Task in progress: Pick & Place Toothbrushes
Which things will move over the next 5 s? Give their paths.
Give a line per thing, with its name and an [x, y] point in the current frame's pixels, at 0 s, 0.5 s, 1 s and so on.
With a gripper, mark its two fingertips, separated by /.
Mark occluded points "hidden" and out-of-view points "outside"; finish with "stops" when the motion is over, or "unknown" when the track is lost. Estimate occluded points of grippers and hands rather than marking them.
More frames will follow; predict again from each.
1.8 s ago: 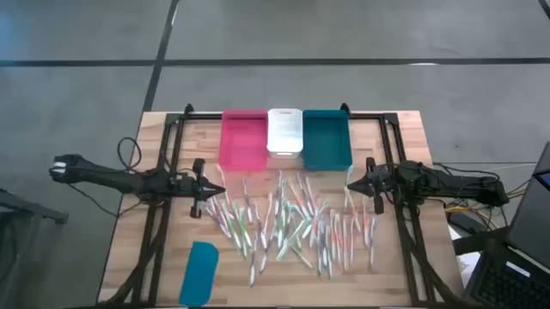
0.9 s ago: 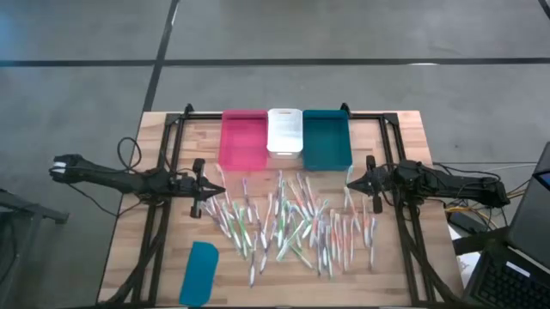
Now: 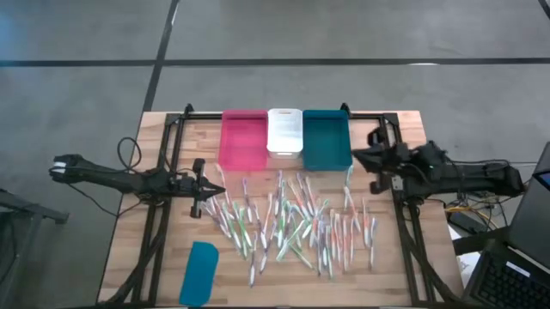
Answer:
pink and white wrapped toothbrush: [353, 209] [353, 209] [353, 209] [353, 209] [353, 209] [353, 209] [353, 209] [351, 209] [349, 213] [351, 227] [355, 236]
robot's right gripper: [348, 152]/[348, 151] [325, 159]/[325, 159] [359, 197]/[359, 197] [360, 209]/[365, 205] [351, 208]/[361, 203] [347, 211]/[356, 206] [348, 211]/[355, 208] [350, 210]/[350, 209] [340, 203]/[341, 202] [337, 197]/[337, 197] [341, 216]/[341, 215]

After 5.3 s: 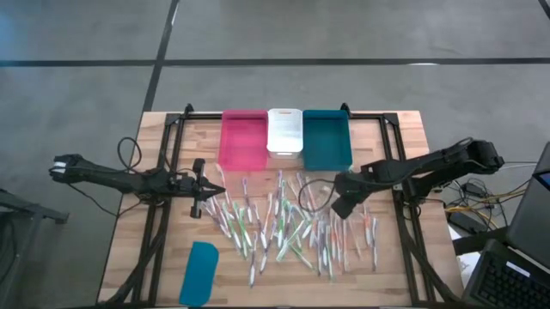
pink and white wrapped toothbrush: [353, 235] [345, 210] [331, 170] [327, 153] [326, 143] [326, 135] [325, 138] stops
robot's right gripper: [342, 203]/[343, 202] [335, 196]/[335, 195] [328, 171]/[329, 171] [319, 133]/[319, 133] [323, 131]/[324, 131] [325, 137]/[325, 137] [323, 138]/[327, 137] [325, 135]/[332, 132] [332, 141]/[337, 138] [346, 160]/[351, 157] [346, 181]/[354, 178]

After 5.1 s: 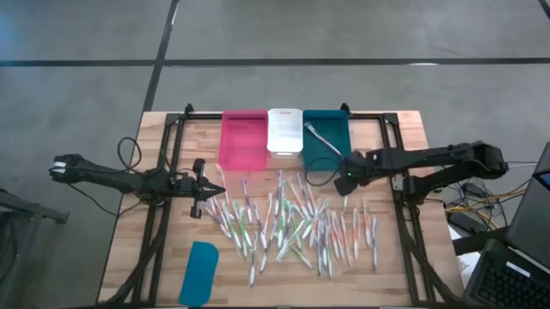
green and white wrapped toothbrush: [347, 186] [347, 187] [346, 187] [349, 186] [352, 185] [355, 177] [344, 156] [319, 136] [294, 126] [284, 126] [282, 129]
robot's right gripper: [346, 184]/[354, 180] [346, 189]/[353, 187] [342, 190]/[350, 188] [348, 190]/[353, 189] [352, 189]/[353, 189] [359, 180]/[359, 180] [348, 159]/[348, 159] [321, 139]/[321, 139] [293, 125]/[293, 125] [284, 125]/[284, 125] [284, 129]/[284, 129]

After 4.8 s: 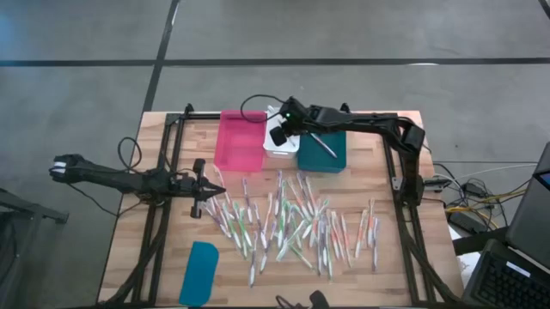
robot's left gripper: [226, 190]/[226, 191] [226, 190]/[226, 191] [226, 190]/[226, 191] [226, 190]/[226, 191] [226, 190]/[226, 191] [226, 190]/[226, 191] [226, 190]/[226, 192] [226, 190]/[226, 191] [226, 190]/[226, 191] [226, 200]/[226, 201] [238, 181]/[241, 190]
robot's right gripper: [282, 128]/[283, 128] [287, 131]/[287, 131] [284, 134]/[288, 132] [291, 126]/[297, 122] [313, 135]/[319, 129] [334, 152]/[336, 149] [352, 154]/[352, 154] [359, 155]/[359, 155] stops

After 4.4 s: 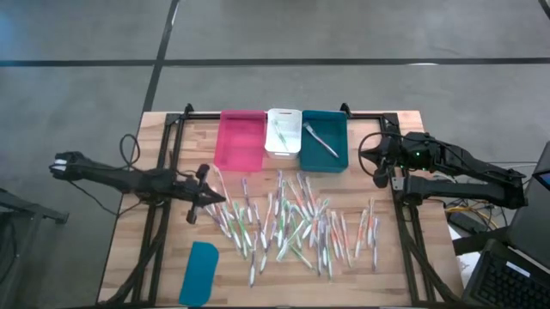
pink and white wrapped toothbrush: [260, 227] [260, 227] [260, 227] [260, 227] [260, 227] [260, 226] [259, 225] [259, 224] [253, 187] [247, 150] [246, 132]
robot's left gripper: [226, 200]/[226, 201] [235, 180]/[237, 188] [252, 203]/[251, 214] [263, 215]/[259, 222] [262, 222]/[256, 228] [261, 224]/[256, 228] [260, 225]/[258, 227] [260, 221]/[259, 221] [256, 195]/[255, 195] [245, 142]/[245, 143] [245, 127]/[245, 127]

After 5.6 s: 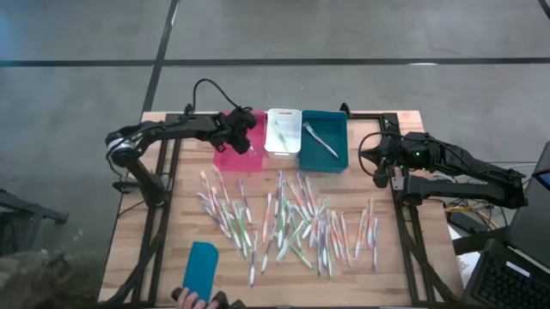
robot's left gripper: [241, 132]/[240, 132] [240, 136]/[238, 138] [243, 133]/[239, 138] [247, 140]/[248, 146] [254, 166]/[253, 173] [229, 165]/[230, 172] [229, 167]/[230, 174] stops
robot's right gripper: [359, 155]/[359, 155] [359, 155]/[359, 154] [359, 155]/[359, 155] [359, 155]/[359, 155] [358, 155]/[358, 155] [342, 141]/[342, 140] [330, 147]/[330, 147] [334, 188]/[334, 187] [360, 210]/[360, 210] [365, 212]/[365, 212] [364, 221]/[371, 217]

